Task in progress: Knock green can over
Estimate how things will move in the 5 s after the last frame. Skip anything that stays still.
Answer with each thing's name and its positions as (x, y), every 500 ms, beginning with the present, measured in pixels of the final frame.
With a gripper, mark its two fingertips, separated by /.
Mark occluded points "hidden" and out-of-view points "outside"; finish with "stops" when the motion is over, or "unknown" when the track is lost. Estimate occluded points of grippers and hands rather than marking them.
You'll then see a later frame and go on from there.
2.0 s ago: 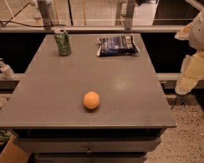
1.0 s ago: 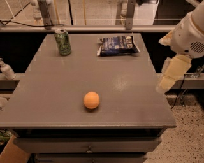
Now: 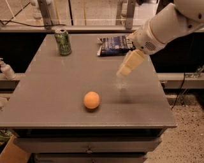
robot gripper: (119, 75)/(128, 37) (103, 72)/(113, 35) (96, 71)/(106, 35) (91, 70)/(102, 35) (85, 65)/(98, 33) (79, 61)/(93, 32) (73, 59)/(87, 31) (66, 57)/(79, 31) (62, 55)/(73, 28) (58, 54)/(69, 26) (55, 56)/(65, 27)

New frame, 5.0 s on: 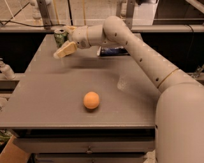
green soda can: (63, 42) (59, 44) (57, 45) (60, 45) (59, 45) (59, 45) (59, 45) (59, 45) (57, 46) (63, 45) (71, 43)
robot gripper: (55, 56)/(65, 27) (54, 60)/(62, 30) (54, 60)/(60, 27) (54, 58)/(58, 21) (55, 58)/(61, 22) (56, 58)/(65, 25) (56, 57)/(67, 28) (53, 55)/(63, 32) (52, 50)/(57, 38) (57, 49)/(63, 37) (65, 47)/(70, 36)

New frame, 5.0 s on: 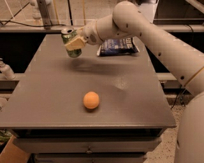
green soda can: (71, 43) (77, 46) (80, 53) (81, 58) (79, 60) (77, 62) (69, 71) stops
robot gripper: (65, 47)/(70, 36) (72, 53)/(75, 42) (77, 61)/(79, 49) (80, 66)/(81, 54) (78, 69)/(79, 56) (77, 71)/(77, 58) (79, 81)/(80, 48) (82, 81)/(81, 47) (84, 81)/(82, 46) (91, 79)/(95, 44) (99, 75)/(108, 41)

